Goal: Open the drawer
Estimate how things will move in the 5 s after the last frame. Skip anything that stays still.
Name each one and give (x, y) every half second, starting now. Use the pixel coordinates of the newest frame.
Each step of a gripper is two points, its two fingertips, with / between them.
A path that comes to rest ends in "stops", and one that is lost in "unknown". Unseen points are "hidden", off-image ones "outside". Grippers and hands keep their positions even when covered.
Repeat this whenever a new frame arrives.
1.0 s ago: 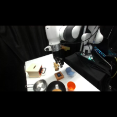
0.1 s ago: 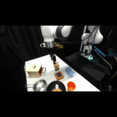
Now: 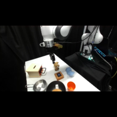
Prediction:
wooden drawer with red front and black handle: (37, 71) (37, 71) (37, 71) (37, 71) (37, 71) (37, 71) (37, 71) (39, 71) (40, 71) (42, 71) (44, 71)
gripper: (52, 59)/(54, 63) (48, 60)/(48, 64) (46, 62)/(46, 66) (45, 62)/(44, 67) (45, 64)/(43, 69) (44, 65)/(42, 70) (45, 66)/(43, 71) (45, 67)/(44, 72) (46, 69)/(45, 74) (50, 69)/(49, 74) (53, 69)/(53, 74)

